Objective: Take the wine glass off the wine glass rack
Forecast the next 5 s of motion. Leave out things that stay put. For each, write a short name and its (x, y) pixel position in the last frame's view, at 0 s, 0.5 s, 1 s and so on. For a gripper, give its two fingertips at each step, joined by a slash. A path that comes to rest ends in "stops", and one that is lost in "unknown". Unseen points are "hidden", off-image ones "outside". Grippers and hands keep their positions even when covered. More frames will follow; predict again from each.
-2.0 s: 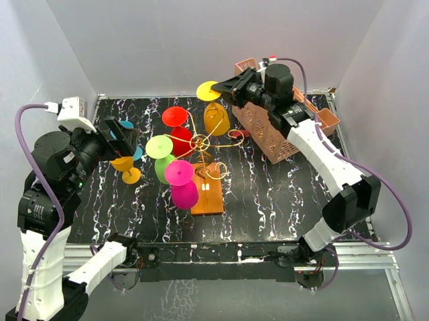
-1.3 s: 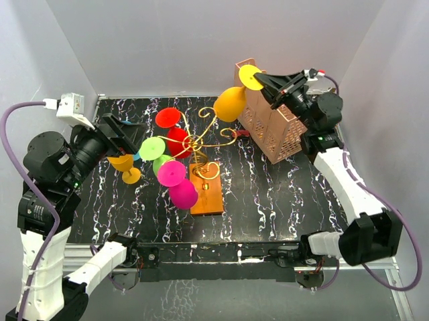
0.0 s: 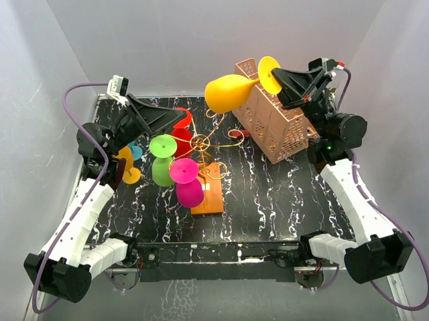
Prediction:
yellow wine glass: (235, 90) (218, 97) (204, 103) (196, 108) (173, 101) (115, 118) (83, 172) (110, 200) (119, 190) (116, 185) (116, 183)
robot's left gripper: (186, 112)/(182, 111) (188, 112)/(176, 112) (184, 113)/(175, 113) (180, 115)/(180, 115) (173, 114)/(172, 114) (104, 115)/(105, 115) (86, 180)/(86, 179) (121, 192)/(122, 192) (132, 187)/(133, 187) (124, 184)/(125, 183) (125, 181)/(126, 181)
robot's right gripper: (272, 69)/(271, 70) (250, 74)/(249, 75) (239, 77)/(238, 78) (238, 81)/(234, 84) (248, 82)/(236, 94) (277, 81)/(279, 93) (273, 86)/(278, 99) (275, 91)/(281, 103) (280, 93)/(288, 105) (279, 95)/(288, 108) (274, 99)/(286, 112)

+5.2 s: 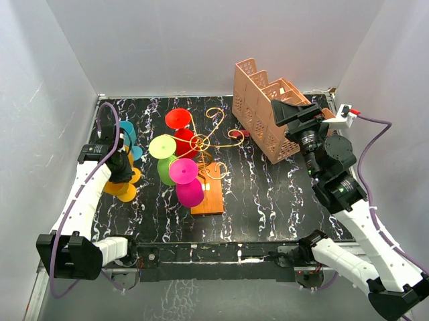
robot's left gripper: (124, 181)/(126, 181) (116, 183)/(128, 179) (110, 160)/(135, 150) (124, 151)/(147, 142) (123, 154)/(146, 145) (123, 156)/(145, 146) (124, 162)/(146, 151) (114, 166)/(135, 153) (113, 165)/(135, 152) (103, 155)/(126, 142) (105, 156)/(127, 143)
robot's right gripper: (275, 100)/(286, 112) (271, 104)/(287, 112) (260, 122)/(283, 121) (235, 130)/(253, 116) (227, 142)/(238, 123) (206, 156)/(209, 129) (194, 185)/(190, 152) (191, 199)/(182, 174) (190, 193)/(183, 173) (188, 195)/(181, 179) (186, 193)/(180, 177)

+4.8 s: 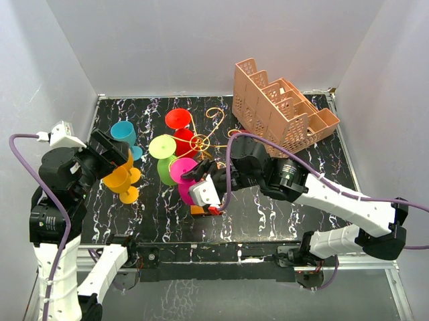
magenta wine glass: (190, 186) (188, 186) (188, 188) (190, 195) (189, 197) (186, 194) (179, 190) (177, 186) (182, 184) (192, 185) (193, 193)
robot's left gripper: (104, 156)/(127, 142) (105, 156)/(127, 143) (105, 156)/(127, 143) (105, 156)/(128, 143) (105, 156)/(128, 143) (105, 156)/(128, 143) (104, 157)/(127, 144) (104, 157)/(127, 144) (104, 157)/(127, 144) (104, 157)/(127, 144) (101, 148)/(124, 136)
robot's right gripper: (187, 194)/(181, 178) (185, 188)/(180, 173) (183, 183)/(181, 176) (182, 179)/(181, 175) (181, 175)/(181, 173) (178, 172)/(178, 170) (173, 168)/(172, 166) (171, 160)/(171, 158) (177, 158)/(177, 156) (191, 159)/(191, 158) (201, 171)/(201, 169)

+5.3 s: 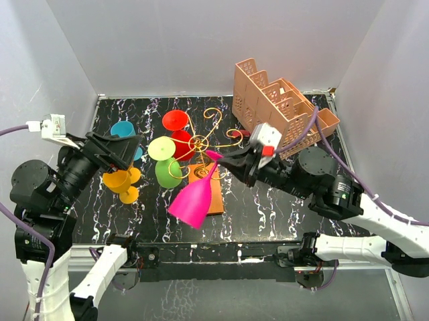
magenta wine glass: (194, 198) (186, 179) (178, 160) (171, 143) (150, 117) (129, 92) (117, 103) (106, 124) (99, 140) (96, 143) (93, 147)
robot's left gripper: (120, 135)/(141, 134) (140, 138)/(152, 153) (151, 142)/(156, 146) (154, 140)/(155, 140) (120, 119)/(121, 118) (109, 92)/(110, 92) (81, 103)/(82, 102) (85, 137)/(86, 137) (87, 147)/(88, 147) (84, 153)/(88, 150) (64, 126)/(80, 113)
robot's right gripper: (217, 158)/(218, 157) (233, 121)/(234, 121) (219, 119)/(220, 118) (209, 120)/(211, 119) (228, 114)/(246, 105) (252, 115)/(271, 107) (268, 115)/(287, 110) (257, 118)/(277, 112) (246, 120)/(267, 113) stops

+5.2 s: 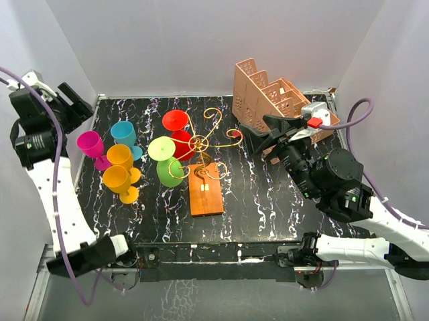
robot's left gripper: (72, 119)/(90, 106) (96, 123)/(117, 115) (93, 133)/(119, 127) (90, 136)/(121, 131) (89, 140)/(120, 135) (90, 143)/(122, 139) stops
robot's right gripper: (241, 124)/(263, 115) (206, 135)/(226, 121) (172, 145)/(188, 139) (167, 153)/(181, 149) (168, 149)/(180, 147) (164, 147)/(175, 145) (164, 144)/(171, 143) (165, 141)/(166, 141) (166, 144)/(170, 144) (164, 145)/(173, 144) (162, 146)/(174, 145)

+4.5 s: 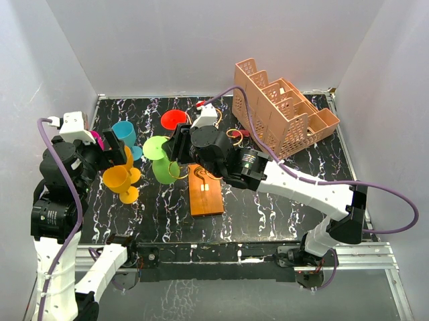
green wine glass: (163, 163) (162, 163) (162, 162) (167, 159) (175, 155) (171, 157) (169, 154) (170, 153) (175, 152) (175, 157) (172, 162)
robot's left gripper: (91, 145)/(123, 141) (92, 146)/(123, 142) (91, 145)/(122, 141) (92, 146)/(123, 141) (92, 146)/(123, 141) (92, 146)/(123, 141) (92, 146)/(123, 141) (92, 146)/(123, 142) (96, 142)/(126, 137) (106, 138)/(132, 131) (102, 137)/(126, 127)
robot's right gripper: (163, 145)/(174, 144) (162, 146)/(174, 145) (163, 145)/(171, 144) (166, 143)/(169, 143) (167, 144)/(169, 144) (165, 141)/(166, 141) (162, 139)/(163, 139) (166, 133)/(167, 134) (176, 134)/(177, 135) (183, 140)/(184, 141) (165, 151)/(166, 152)

